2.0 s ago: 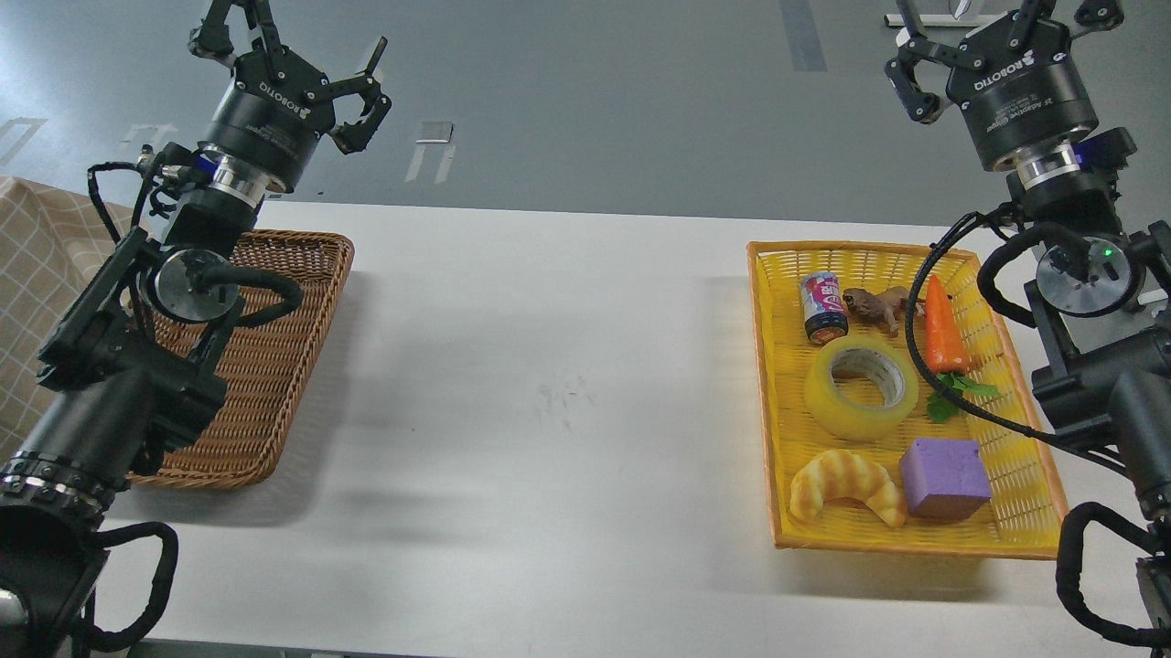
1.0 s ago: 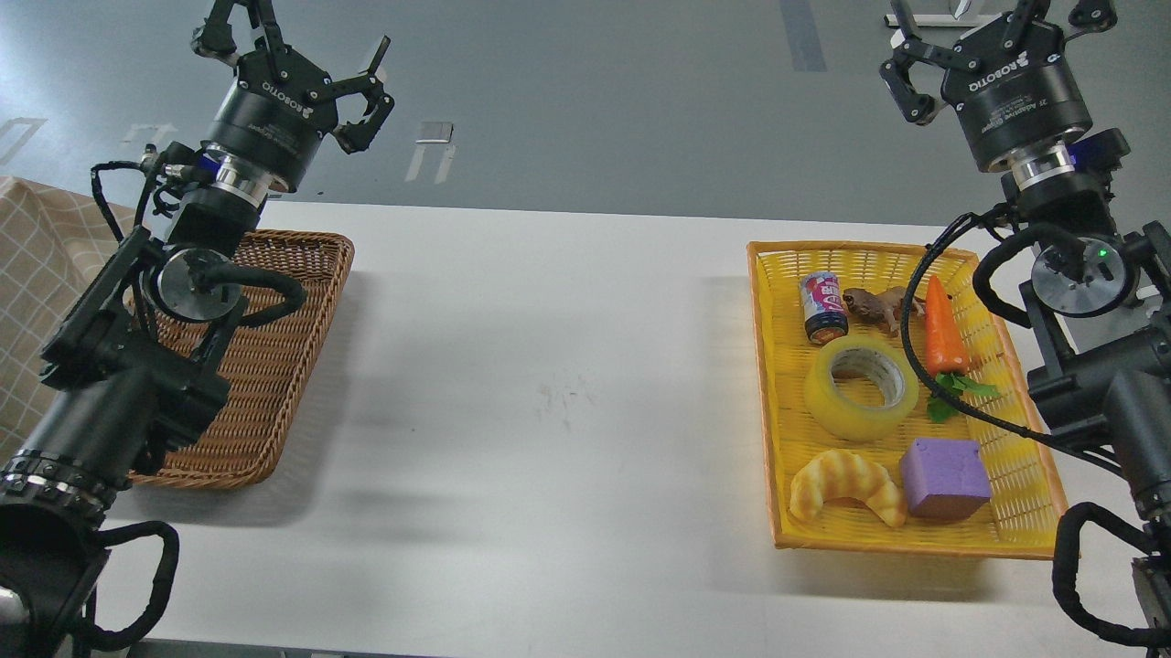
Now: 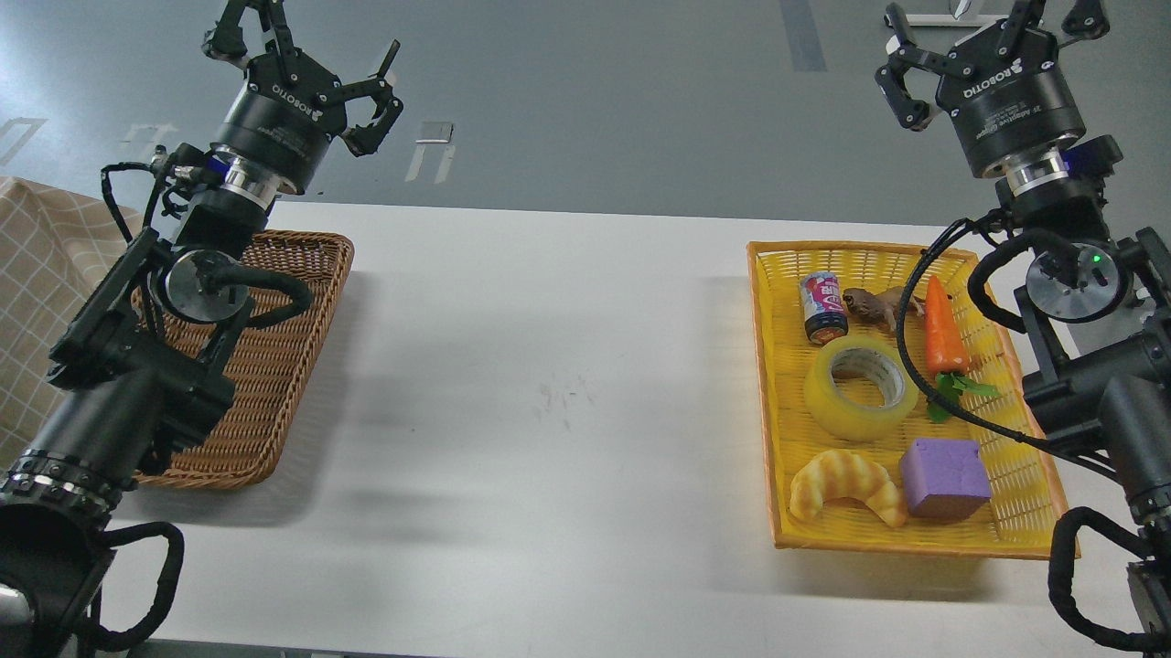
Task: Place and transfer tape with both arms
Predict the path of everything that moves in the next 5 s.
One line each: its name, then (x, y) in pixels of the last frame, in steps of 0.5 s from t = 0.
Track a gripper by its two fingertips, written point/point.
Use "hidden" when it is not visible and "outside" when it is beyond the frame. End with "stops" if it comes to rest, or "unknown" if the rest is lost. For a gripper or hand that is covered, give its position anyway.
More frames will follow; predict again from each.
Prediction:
robot's right gripper: outside/(900, 4) outside/(894, 6) outside/(891, 7) outside/(852, 47) (901, 16)/(888, 105) (880, 178)/(943, 189) (906, 296)/(975, 287) (895, 350)/(963, 338) (883, 363)/(949, 353) (870, 371)/(930, 360) (864, 384)/(900, 376)

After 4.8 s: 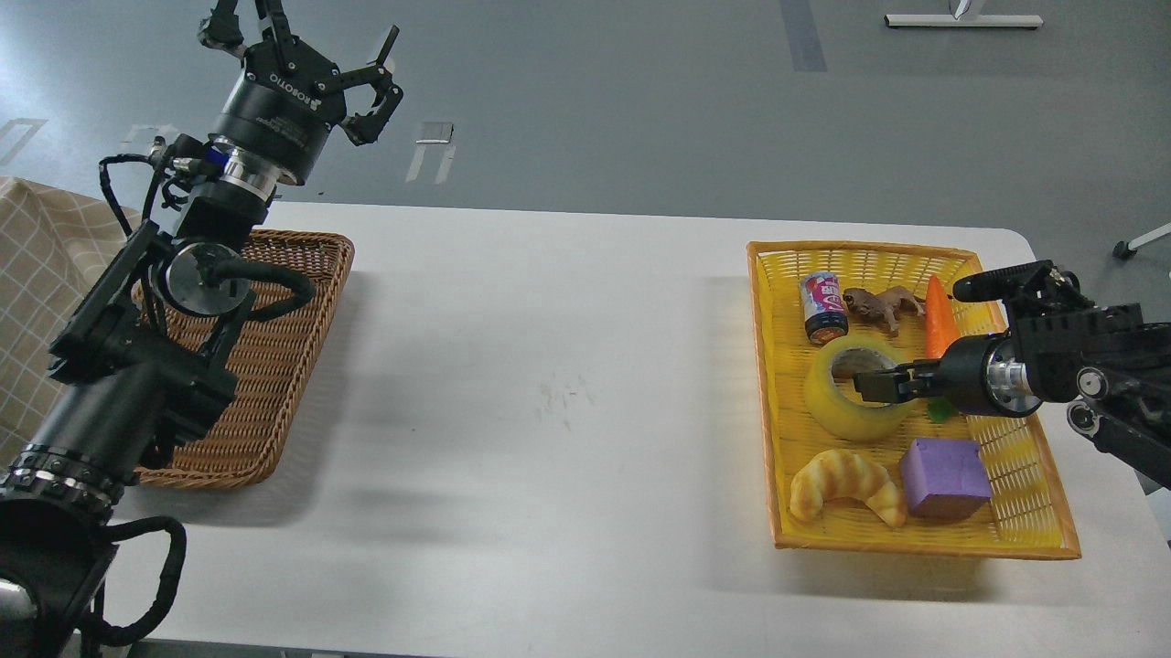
yellow tape roll: (862, 387) (844, 387) (851, 326) (742, 266) (619, 306) (584, 338) (573, 368) (572, 389) (579, 394) stops
robot's left gripper: outside/(383, 25) outside/(382, 28) outside/(385, 27) outside/(392, 24) outside/(397, 25) outside/(399, 20) outside/(412, 11) outside/(419, 14) outside/(419, 14) outside/(419, 15) outside/(425, 29)
robot's right gripper: (859, 379)/(910, 369) (877, 372)/(877, 372) (891, 292)/(891, 292) (789, 226)/(789, 226) (643, 266)/(643, 266) (587, 311)/(587, 311) (574, 344)/(574, 344) (600, 354)/(600, 354) (601, 365)/(615, 356) (583, 369)/(638, 335) (665, 203)/(728, 187)

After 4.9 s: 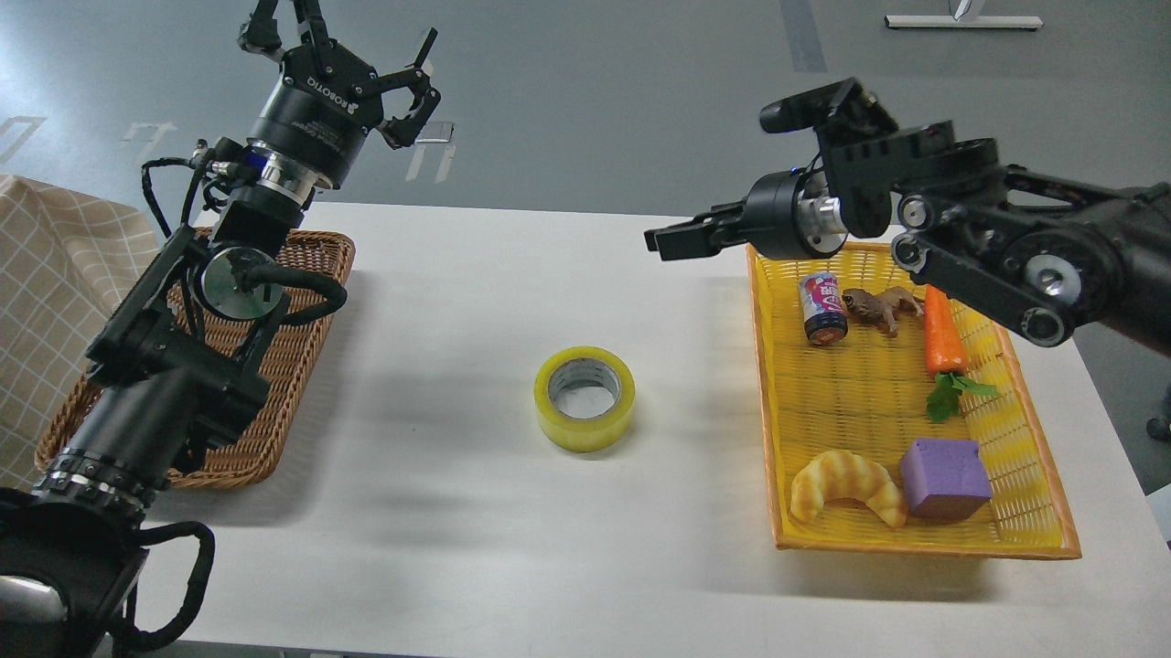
robot's left gripper: outside/(424, 28) outside/(441, 48) outside/(438, 46) outside/(440, 49) outside/(497, 85) (526, 78)/(501, 123) (559, 280)/(504, 254) (561, 279)/(502, 240) (609, 334)/(554, 288) (610, 359)/(555, 316) (583, 363)/(528, 326)
robot's right gripper: (654, 229)/(716, 208) outside outside outside/(957, 15) outside/(964, 24) outside/(986, 57) (1090, 39)/(985, 105) (1095, 67)/(992, 131) stops

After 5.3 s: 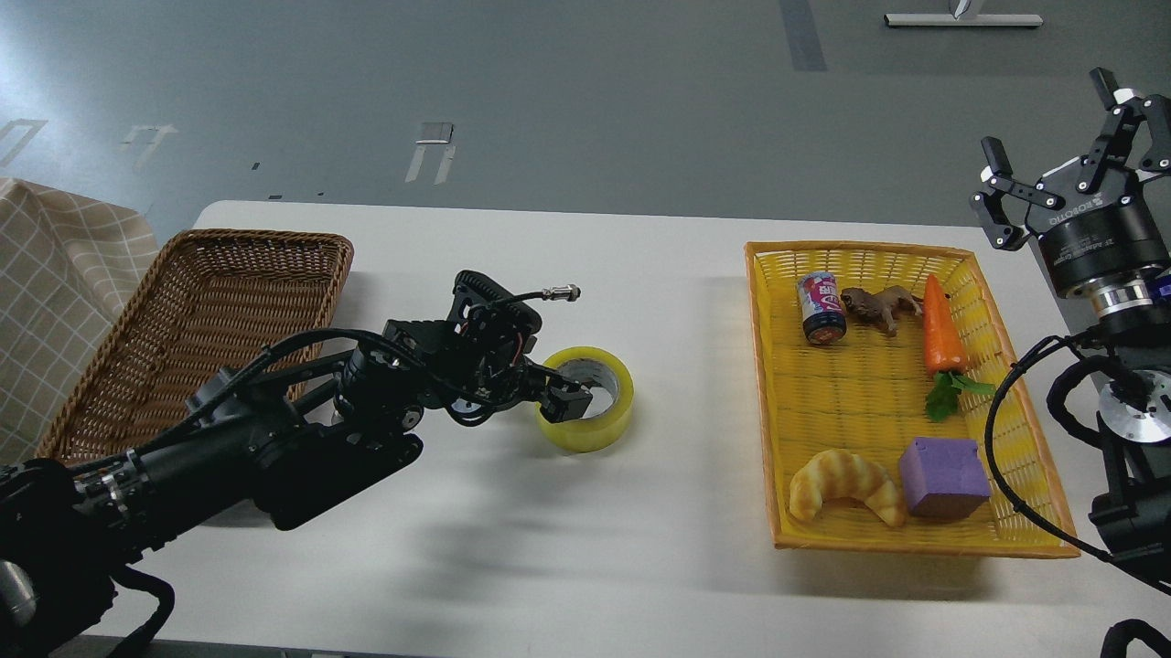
yellow tape roll: (584, 398) (575, 400) (553, 310) (430, 217) (337, 264) (243, 312) (215, 352) (218, 375) stops
robot's left gripper: (588, 381)/(543, 348) (555, 373)/(555, 373) (546, 283)/(546, 283) (358, 163)/(358, 163) (240, 227)/(240, 227) (200, 280)/(200, 280) (183, 341)/(183, 341) (220, 363)/(157, 358) (227, 244)/(164, 251) outside/(310, 39) outside
robot's right gripper: (1097, 73)/(994, 136) (1097, 76)/(995, 138) (1101, 72)/(997, 134) (1095, 70)/(991, 131) (1091, 78)/(988, 138) (1083, 83)/(981, 142) (1080, 87)/(979, 146) (1078, 88)/(977, 146) (1078, 89)/(977, 147) (1098, 46)/(989, 109) outside/(1011, 43)

